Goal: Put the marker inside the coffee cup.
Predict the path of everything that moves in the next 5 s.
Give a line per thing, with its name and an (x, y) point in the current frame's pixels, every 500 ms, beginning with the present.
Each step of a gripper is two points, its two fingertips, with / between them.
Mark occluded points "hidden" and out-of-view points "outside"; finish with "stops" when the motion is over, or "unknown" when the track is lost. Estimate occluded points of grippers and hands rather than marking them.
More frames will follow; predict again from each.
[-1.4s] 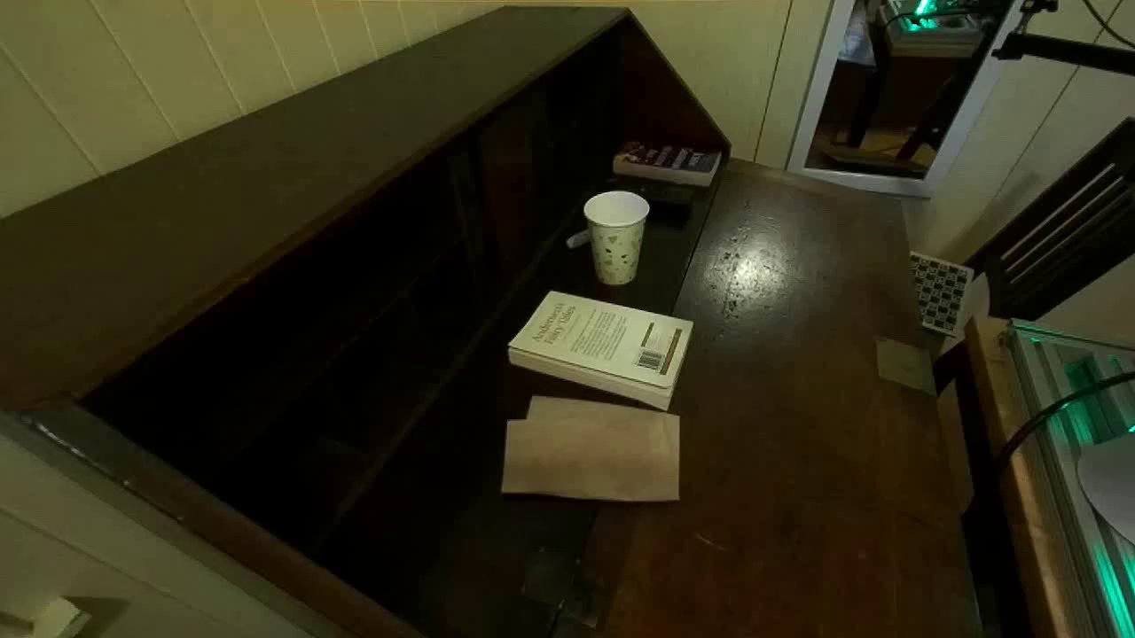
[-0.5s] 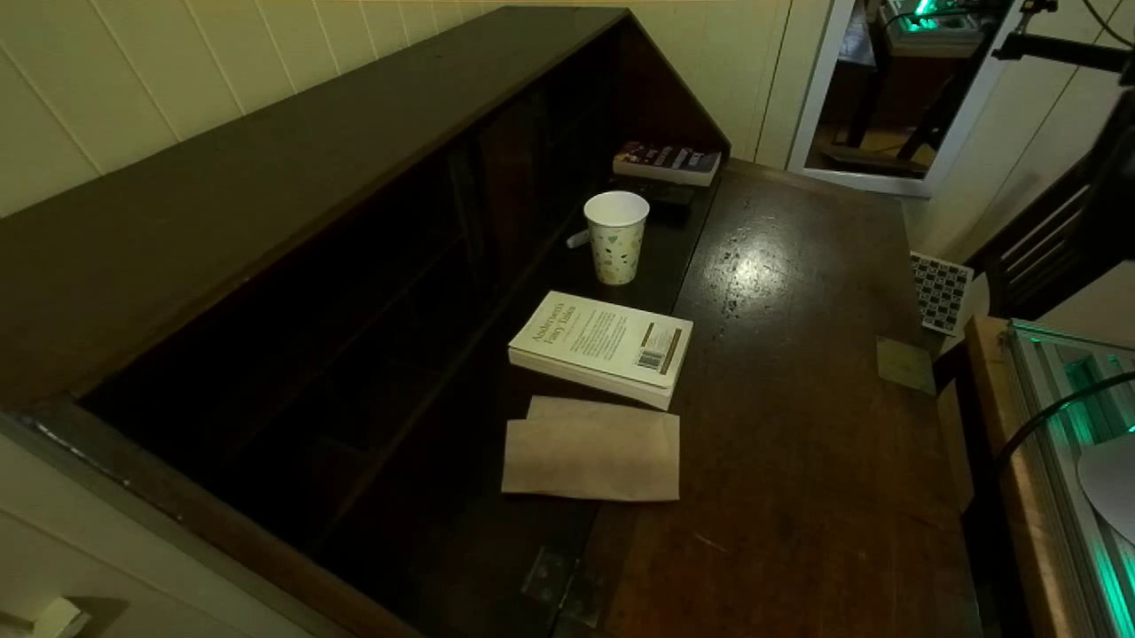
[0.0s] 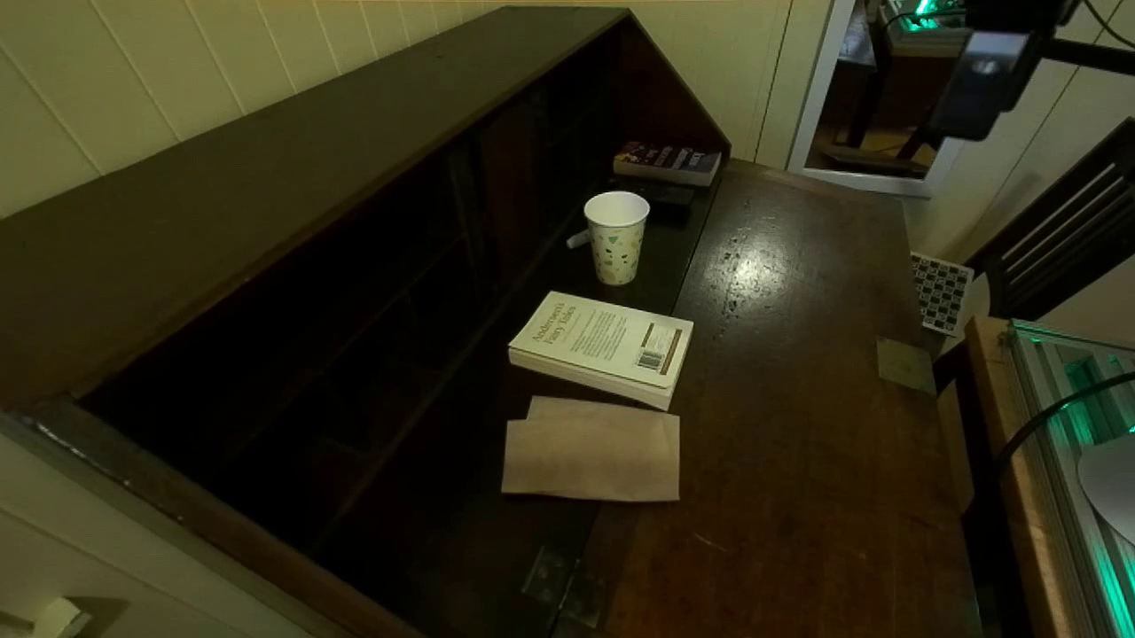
gripper: (990, 112)/(962, 138) (965, 108)/(964, 138) (934, 92)/(929, 117) (856, 70)/(849, 75) (826, 108)/(808, 113) (822, 117)/(802, 124) (779, 97)/(736, 95) (754, 86)/(696, 77) (732, 103)/(672, 93) (726, 106)/(665, 95) (708, 136)/(649, 123)

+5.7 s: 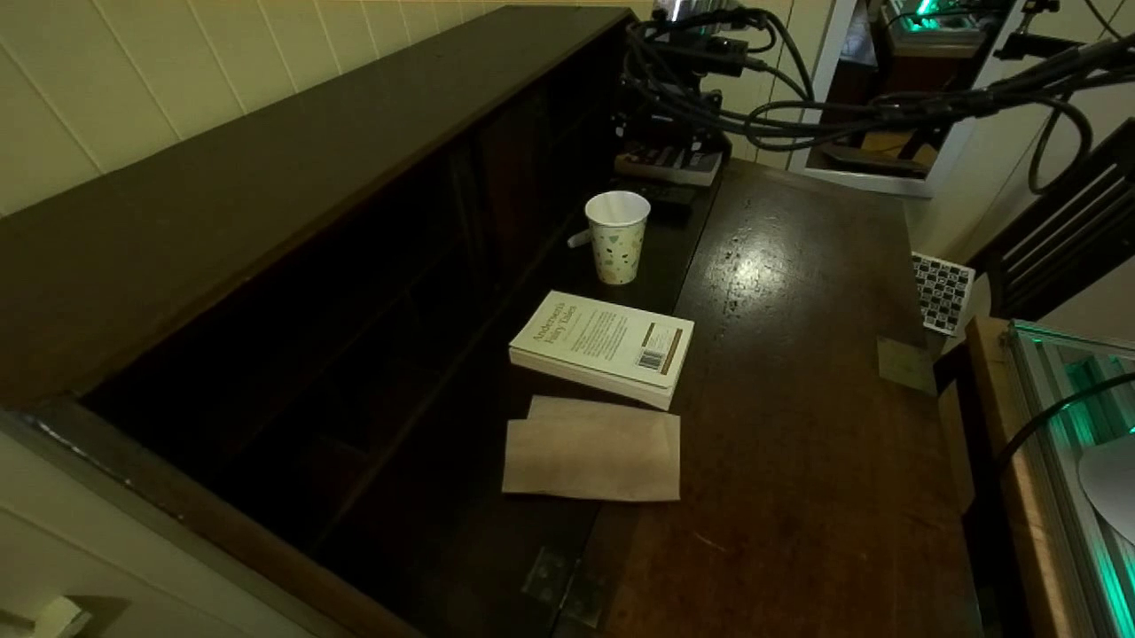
gray marker with black cap: (603, 227) (603, 227) (603, 227) (603, 227) (603, 227) (603, 227) hidden hidden hidden (622, 171) (627, 152)
patterned paper coffee cup: (615, 237) (615, 237) (615, 237) (615, 237) (615, 237) (619, 239) (630, 243) (646, 248) (653, 250) stops
gripper: (682, 164)/(626, 153) (674, 178)/(620, 169) (665, 189)/(613, 181) (657, 202)/(606, 196) (653, 217)/(603, 213) (643, 223)/(612, 222) (633, 221)/(622, 221) (632, 217)/(620, 217) (628, 189)/(617, 189) (619, 145)/(607, 144) (617, 120)/(604, 119)

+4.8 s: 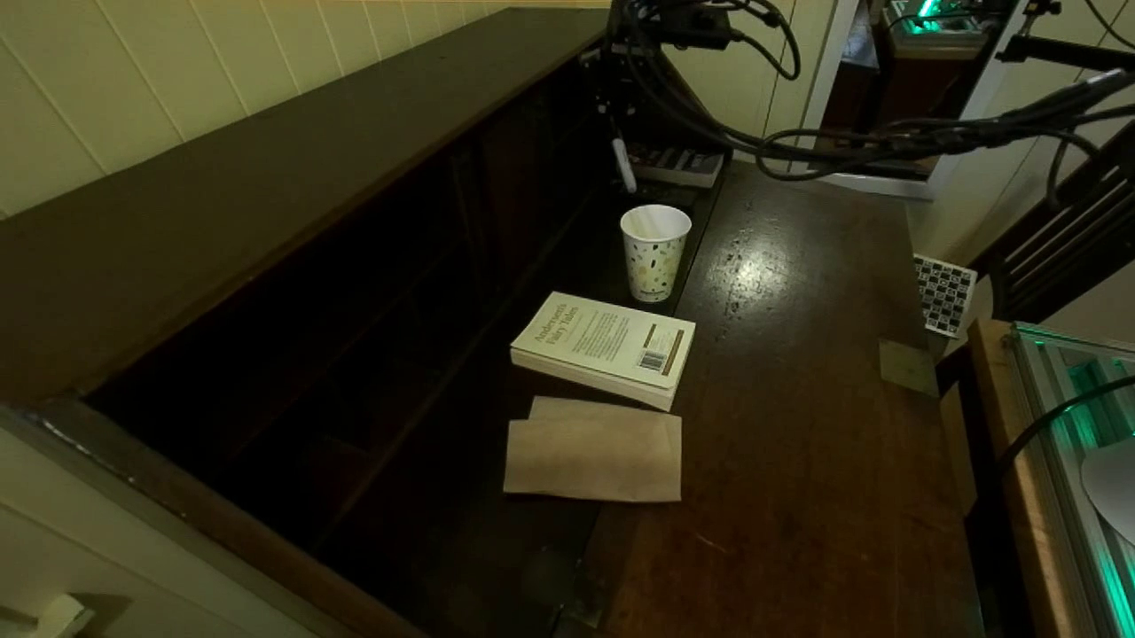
gray marker with black cap: (621, 154) (635, 150) (645, 161) (650, 177) (654, 186) (656, 191) (656, 190) (663, 211) (661, 217) (655, 224) (645, 230)
gripper: (616, 126)/(603, 125) (622, 112)/(609, 112) (625, 119)/(613, 119) (625, 131)/(614, 133) (632, 142)/(622, 144) (635, 144)/(625, 147) (638, 141)/(628, 144) (651, 162)/(640, 164) (646, 166)/(635, 168) (649, 174)/(638, 175) (660, 174)/(630, 177)

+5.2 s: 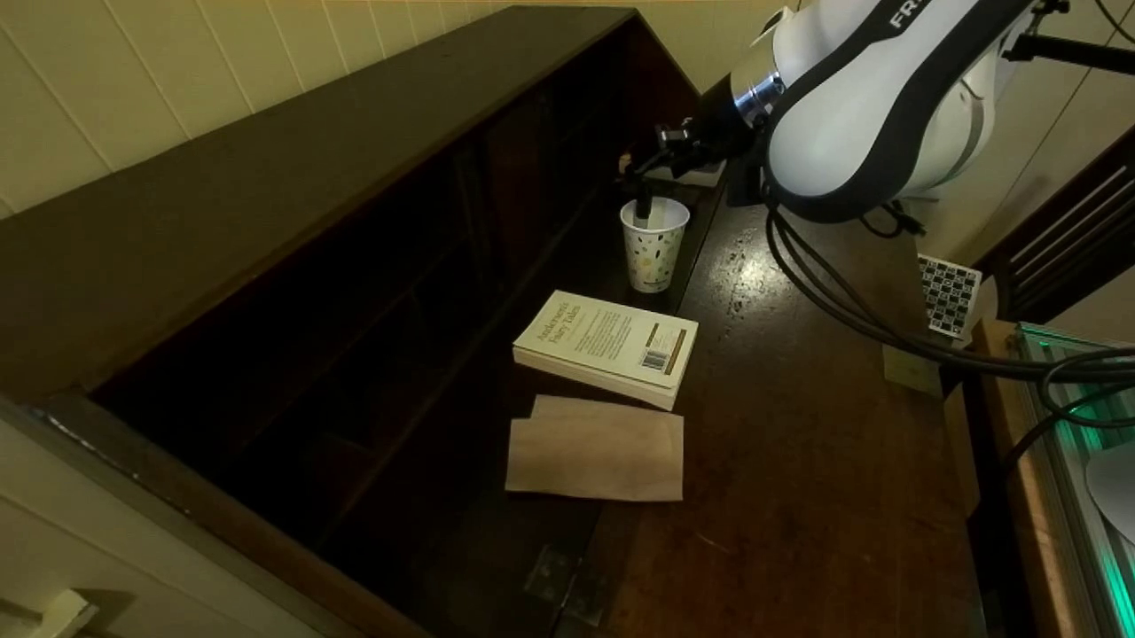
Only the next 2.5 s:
gripper: (665, 172)/(625, 176) (665, 162)/(615, 165) (666, 162)/(616, 163) (683, 162)/(635, 165) (694, 144)/(649, 149) (706, 135)/(668, 149)

